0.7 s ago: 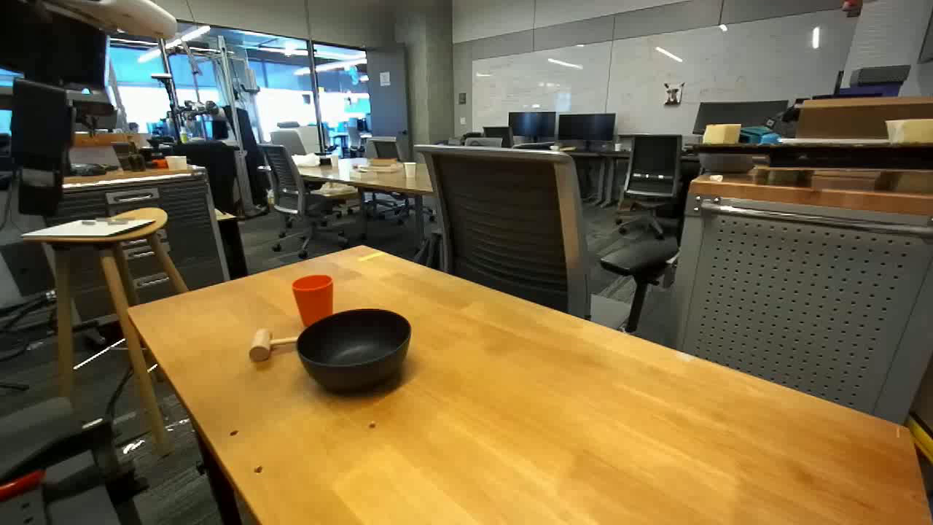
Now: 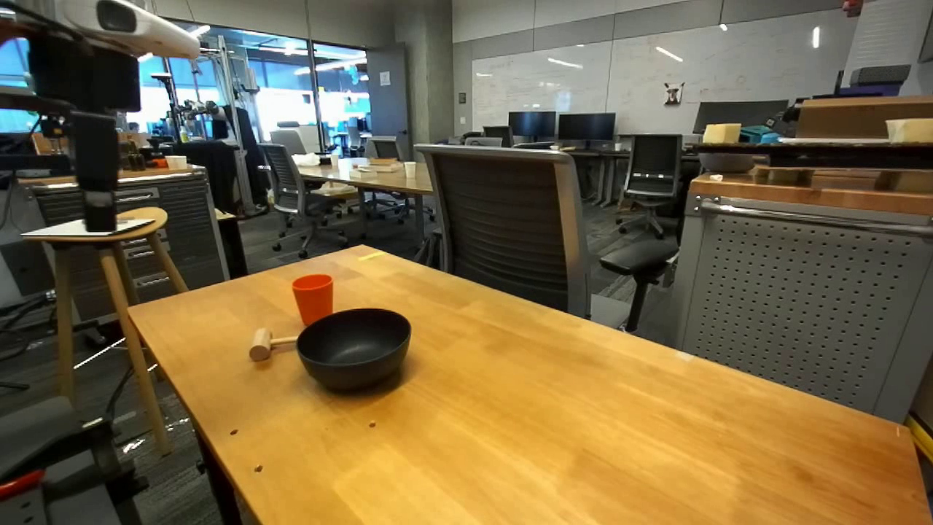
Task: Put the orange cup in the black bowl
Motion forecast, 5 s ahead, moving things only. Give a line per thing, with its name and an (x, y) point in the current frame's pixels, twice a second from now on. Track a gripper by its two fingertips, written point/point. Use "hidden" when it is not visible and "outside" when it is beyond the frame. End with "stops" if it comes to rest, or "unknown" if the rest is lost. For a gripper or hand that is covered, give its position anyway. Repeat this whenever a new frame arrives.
orange cup: (313, 299) (317, 297) (321, 296) (320, 295) (315, 296) (303, 299) (315, 280) (338, 257) (321, 322) (323, 335) (331, 340)
gripper: (100, 229)/(99, 219) (218, 270)/(202, 263) (292, 285)/(270, 286) (330, 281)/(307, 284) (335, 285)/(313, 288) (322, 301)/(307, 303) (322, 257)/(312, 261) (352, 251)/(353, 257) (324, 334)/(332, 325) (330, 338)/(335, 321) (328, 328)/(331, 312)

